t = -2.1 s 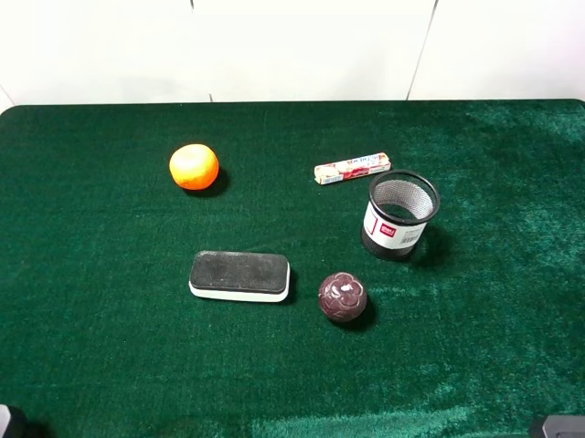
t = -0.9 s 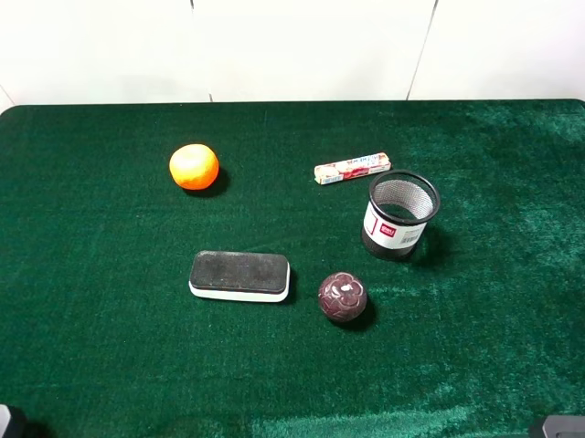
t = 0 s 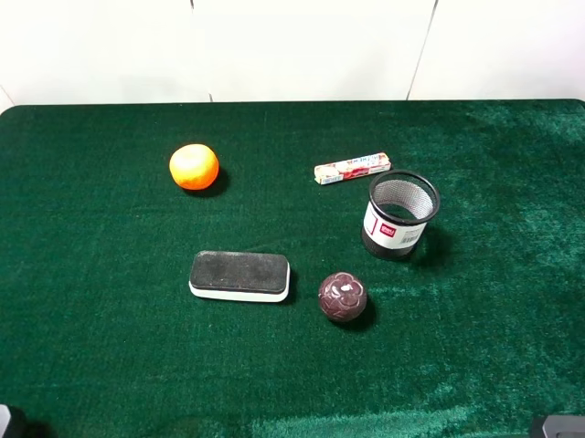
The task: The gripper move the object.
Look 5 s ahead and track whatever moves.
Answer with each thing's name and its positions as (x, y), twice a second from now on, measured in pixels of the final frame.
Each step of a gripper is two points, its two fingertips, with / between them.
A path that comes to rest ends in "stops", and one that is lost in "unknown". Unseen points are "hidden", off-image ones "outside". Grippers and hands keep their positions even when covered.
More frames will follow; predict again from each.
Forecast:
black robot gripper: outside outside outside outside outside outside outside (236, 81)/(267, 47) (176, 102)/(208, 64) (149, 137)/(183, 97) (160, 165)/(191, 124)

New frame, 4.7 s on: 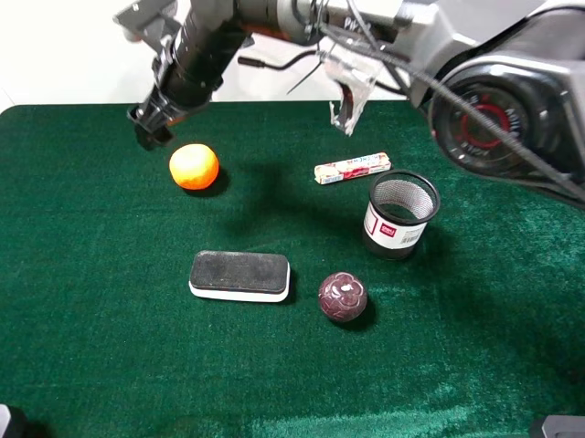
orange: (194, 167) (194, 167) (194, 167) (194, 167) (193, 167) (194, 164) (202, 143) (213, 158) (189, 199) (115, 285) (108, 335)
black robot gripper: (149, 149)/(183, 108) (168, 179)/(197, 137) (179, 191)/(203, 148) (185, 201)/(208, 157) (186, 195)/(206, 158) (189, 185)/(206, 156) (197, 165)/(211, 136) (209, 183)/(222, 149) (186, 228)/(198, 187) (115, 317)/(127, 266) (108, 367)/(121, 311)

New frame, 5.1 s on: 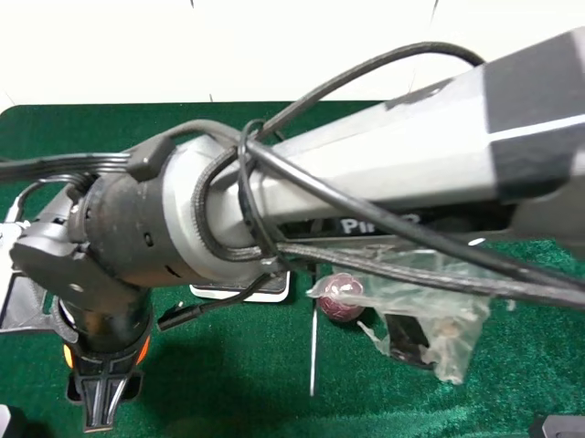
orange: (107, 343) (115, 353) (122, 347) (121, 347) (120, 347) (120, 347) (125, 342) stops
black robot gripper: (107, 375)/(120, 318) (115, 381)/(126, 328) (122, 374)/(132, 324) (120, 374)/(130, 324) (120, 374)/(129, 324) (120, 375)/(129, 323) (118, 387)/(131, 312) (112, 390)/(130, 301) (95, 373)/(122, 279) (169, 315)/(204, 224) (247, 263)/(289, 176)

